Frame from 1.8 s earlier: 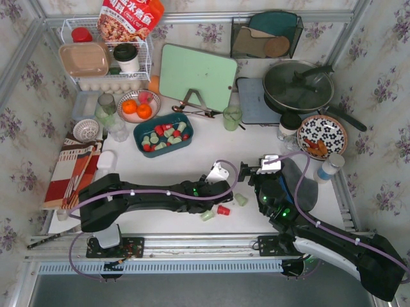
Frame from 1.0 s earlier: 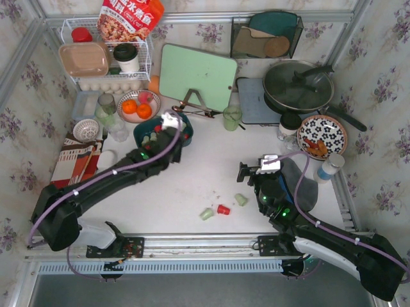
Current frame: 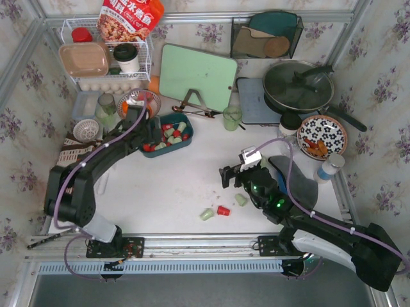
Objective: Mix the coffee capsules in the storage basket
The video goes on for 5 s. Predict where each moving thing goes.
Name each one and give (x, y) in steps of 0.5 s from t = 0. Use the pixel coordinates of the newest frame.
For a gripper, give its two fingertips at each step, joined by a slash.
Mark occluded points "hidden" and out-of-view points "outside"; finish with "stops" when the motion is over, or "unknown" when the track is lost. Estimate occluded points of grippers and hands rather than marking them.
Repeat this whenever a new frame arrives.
robot's left gripper: (139, 139)/(160, 136) (140, 156)/(161, 154) (134, 179)/(154, 179) stops
robot's right gripper: (220, 168)/(240, 160) (204, 196)/(221, 182) (191, 219)/(205, 204) (197, 222)/(213, 208) (200, 223)/(215, 211) (197, 221)/(211, 211) (201, 219)/(212, 212) (193, 209)/(203, 202) (178, 162)/(190, 156) (163, 134)/(173, 129) (161, 138)/(179, 129)

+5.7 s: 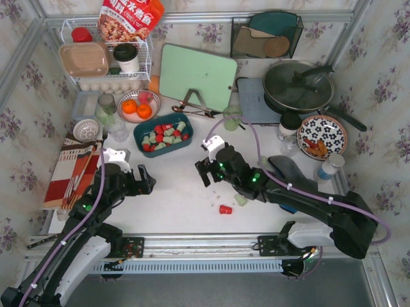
red coffee capsule: (225, 210) (225, 210) (225, 210) hidden hidden hidden hidden (176, 125) stops
robot's right gripper: (199, 173)/(216, 160) (212, 204)/(218, 184) (220, 214)/(222, 194) (223, 214)/(225, 201) (209, 205)/(209, 197) (161, 148)/(165, 141) (162, 131)/(179, 118) (194, 130)/(217, 123) (227, 169)/(244, 167) (224, 181)/(236, 177) (224, 194)/(234, 183)

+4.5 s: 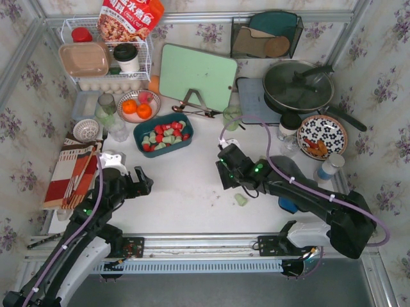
pale green coffee capsule: (241, 200) (241, 200) (241, 200) (242, 200) (240, 197) hidden (206, 176) (205, 184) (203, 190) (202, 191) (199, 186)
robot's left gripper: (132, 183)/(153, 181) (132, 182)/(152, 180) (132, 182)/(152, 180) (132, 182)/(152, 180) (131, 182)/(151, 179) (140, 180)/(158, 181) (177, 176)/(191, 196) (194, 178)/(200, 198) (200, 180)/(204, 198) (203, 185)/(205, 195) (201, 179)/(205, 190)
robot's right gripper: (224, 181)/(236, 177) (225, 194)/(234, 183) (233, 200)/(240, 188) (237, 202)/(241, 193) (236, 197)/(237, 195) (218, 176)/(221, 172) (203, 171)/(206, 168) (200, 184)/(203, 180) (197, 188)/(200, 183) (197, 188)/(199, 185) (199, 184)/(203, 178)

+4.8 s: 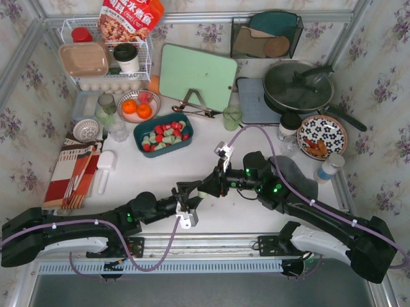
pale green coffee capsule: (202, 191) (195, 180) hidden hidden hidden hidden (156, 145) stops
pale green coffee capsule: hidden hidden hidden (263, 162) (262, 163) (262, 164) (261, 165) (261, 165) (257, 164) (247, 160) hidden
robot's left gripper: (202, 183)/(205, 194) (192, 169)/(197, 179) (163, 137)/(172, 142) (156, 142)/(165, 142) (142, 146)/(163, 145) (131, 138)/(153, 135) (122, 152)/(145, 150) (125, 161)/(147, 160) (125, 162)/(147, 161) (126, 162)/(147, 161) (121, 163)/(143, 161)
robot's right gripper: (198, 188)/(200, 184) (206, 174)/(214, 165) (249, 149)/(264, 149) (263, 149)/(274, 152) (257, 155)/(266, 157) (256, 158)/(267, 160) (251, 162)/(266, 164) (253, 160)/(266, 162) (252, 163)/(263, 164) (221, 148)/(232, 147) (156, 138)/(167, 134)

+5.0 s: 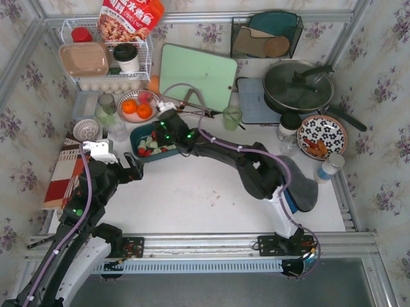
robot's right gripper: (157, 138)/(167, 134) (145, 143)/(155, 139) (151, 137)/(169, 129) (200, 139)/(222, 132) (258, 153)/(282, 155) (268, 154)/(291, 158) (264, 147)/(287, 150) (266, 145)/(288, 148) (262, 152)/(284, 151) (267, 141)/(289, 143) (268, 142)/(289, 144)

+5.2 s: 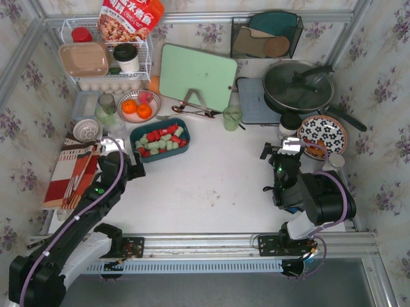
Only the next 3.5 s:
robot's left gripper: (118, 167)/(141, 163) (112, 170)/(135, 170) (112, 155)/(134, 156) (109, 152)/(130, 150) stops

